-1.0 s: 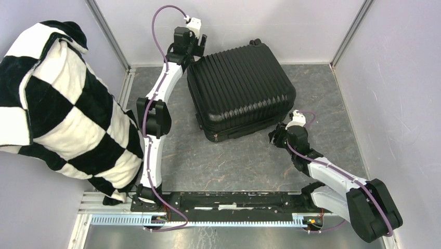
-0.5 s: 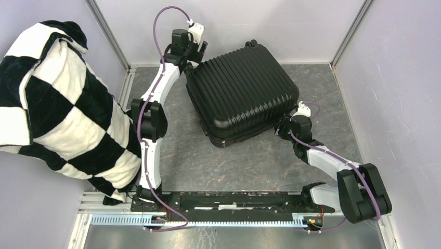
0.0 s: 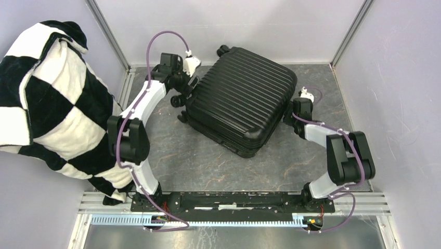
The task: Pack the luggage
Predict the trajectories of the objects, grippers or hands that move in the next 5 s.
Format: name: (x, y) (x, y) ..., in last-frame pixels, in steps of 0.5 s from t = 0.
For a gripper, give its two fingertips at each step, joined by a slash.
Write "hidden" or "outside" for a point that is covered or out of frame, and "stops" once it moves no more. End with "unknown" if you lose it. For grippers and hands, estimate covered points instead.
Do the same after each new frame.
black ribbed hard-shell suitcase: (238, 101) (230, 98) (230, 98) (231, 98) (233, 95) stops
robot's left gripper: (182, 82)/(194, 92) (167, 90)/(180, 104) (171, 109)/(178, 127) (174, 102)/(178, 119) (175, 103)/(177, 109) (174, 100)/(177, 109) (175, 89)/(178, 109) (185, 94)/(184, 111) (185, 96)/(185, 108) stops
robot's right gripper: (282, 116)/(289, 118) (278, 105)/(288, 107) (274, 131)/(285, 131) (269, 137)/(279, 133) (274, 136)/(284, 133) (264, 143)/(271, 138) (262, 143)/(268, 139) (262, 142)/(267, 138) (264, 141)/(270, 138) (265, 136)/(267, 135) (266, 136)/(266, 136)

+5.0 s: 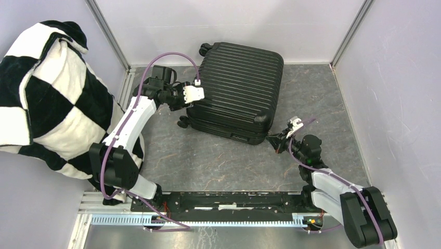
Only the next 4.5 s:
black ribbed hard-shell suitcase: (234, 93) (238, 94) (241, 98) (243, 101) (245, 101) (246, 99) (247, 94) stops
robot's left gripper: (184, 95)/(185, 105) (188, 101)/(191, 111) (193, 112)/(197, 121) (196, 120)/(201, 129) (197, 121)/(203, 130) (199, 120)/(205, 128) (197, 93)/(210, 108) (168, 107)/(185, 112) (169, 124)/(186, 128) (163, 119)/(181, 121)
robot's right gripper: (266, 136)/(266, 136) (256, 144)/(256, 144) (237, 145)/(237, 145) (211, 148)/(211, 148) (199, 143)/(199, 143) (201, 144)/(209, 136) (270, 101)/(288, 101) (326, 116)/(342, 128) (318, 136)/(336, 146) (303, 132)/(322, 135)

